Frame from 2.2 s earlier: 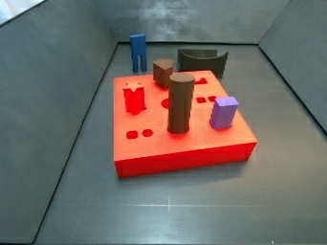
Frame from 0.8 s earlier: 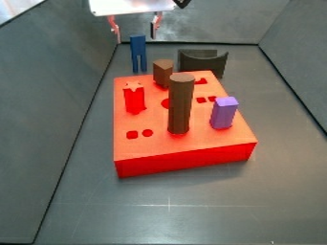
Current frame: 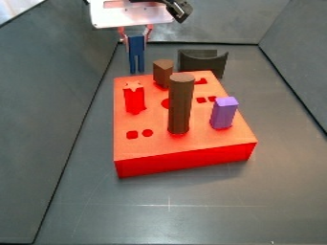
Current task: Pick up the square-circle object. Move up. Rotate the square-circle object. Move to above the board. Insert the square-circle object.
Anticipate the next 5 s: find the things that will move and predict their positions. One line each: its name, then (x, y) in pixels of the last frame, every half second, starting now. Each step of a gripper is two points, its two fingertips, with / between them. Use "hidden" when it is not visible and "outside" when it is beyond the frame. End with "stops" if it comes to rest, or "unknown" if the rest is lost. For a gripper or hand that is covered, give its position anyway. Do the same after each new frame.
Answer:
blue two-pronged square-circle peg: (136, 54) (136, 54) (137, 46) (137, 37) (141, 17) (142, 4) (141, 0) stops
gripper: (145, 50)/(128, 52) (144, 50)/(131, 52) (145, 49)/(132, 51) (144, 34)/(130, 36) (149, 14)/(134, 15) outside outside outside outside outside outside

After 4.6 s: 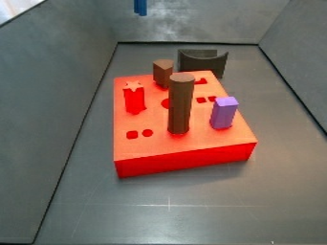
blue two-pronged square-circle peg: (139, 0) (139, 0) (139, 0) (139, 0) (139, 0) (140, 0) (141, 0) (141, 4) (142, 23) (143, 42) (144, 55)
gripper: outside outside outside outside outside outside outside outside (136, 20)/(151, 20) (137, 41)/(152, 42) (132, 53)/(158, 54)

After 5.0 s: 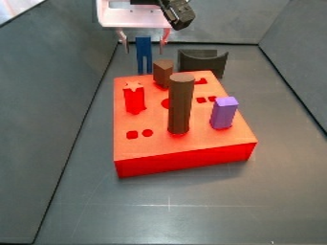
gripper: (132, 53)/(158, 54) (129, 40)/(161, 40) (127, 25)/(161, 24) (128, 27)/(159, 22) (130, 29)/(156, 21) (135, 30)/(152, 20) (140, 30)/(147, 19) (146, 30)/(142, 19) (152, 30)/(137, 20) (157, 28)/(132, 21) (159, 26)/(129, 23)

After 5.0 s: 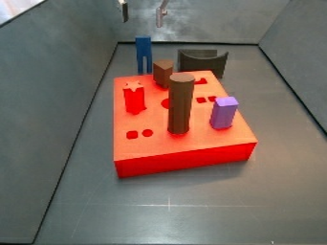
blue two-pronged square-circle peg: (144, 55) (144, 55) (144, 55) (144, 55) (139, 46) (134, 25) (129, 4) hidden hidden hidden hidden
gripper: (159, 26)/(129, 23) (160, 25)/(127, 24) (159, 36)/(127, 35) (159, 54)/(128, 53) (148, 46)/(134, 46) (144, 25)/(129, 25) outside outside outside outside outside

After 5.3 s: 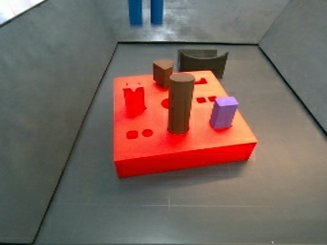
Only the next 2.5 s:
blue two-pronged square-circle peg: (146, 0) (147, 34) (143, 68) (136, 90) (133, 102) (132, 105)
gripper: outside (167, 31)/(134, 33) (160, 73)/(131, 75) (151, 95)/(125, 98) (149, 105)/(123, 108) (147, 109)/(122, 110)

